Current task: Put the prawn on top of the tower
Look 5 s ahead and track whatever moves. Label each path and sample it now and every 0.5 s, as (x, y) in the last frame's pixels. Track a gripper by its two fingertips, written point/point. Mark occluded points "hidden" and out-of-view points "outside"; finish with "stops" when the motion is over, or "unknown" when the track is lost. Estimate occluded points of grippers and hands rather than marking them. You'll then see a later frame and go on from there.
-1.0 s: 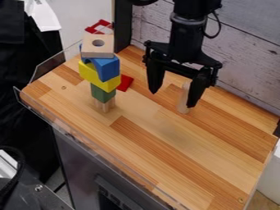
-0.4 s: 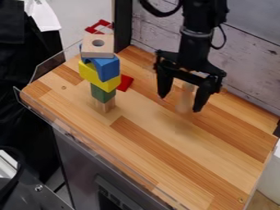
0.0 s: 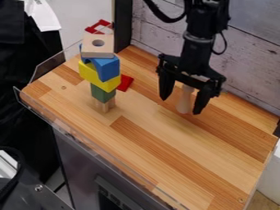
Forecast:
wooden pawn: (185, 98) (187, 98) (193, 95) (192, 93) (187, 87) hidden hidden hidden (100, 3) (98, 6) (93, 13)
black robot gripper: (164, 100)/(196, 114) (169, 104)/(199, 116) (181, 104)/(198, 111) (181, 105)/(197, 110) (176, 100)/(193, 105) outside outside outside (88, 16)/(108, 17) (86, 19)/(106, 20) (81, 26)/(101, 26)

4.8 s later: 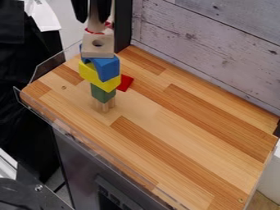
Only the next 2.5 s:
wooden pawn: (94, 10) (91, 18) (90, 25) stops
black robot gripper: (82, 22)/(103, 23) (78, 31)/(99, 32) (74, 34)/(99, 36) (66, 35)/(105, 37) outside outside

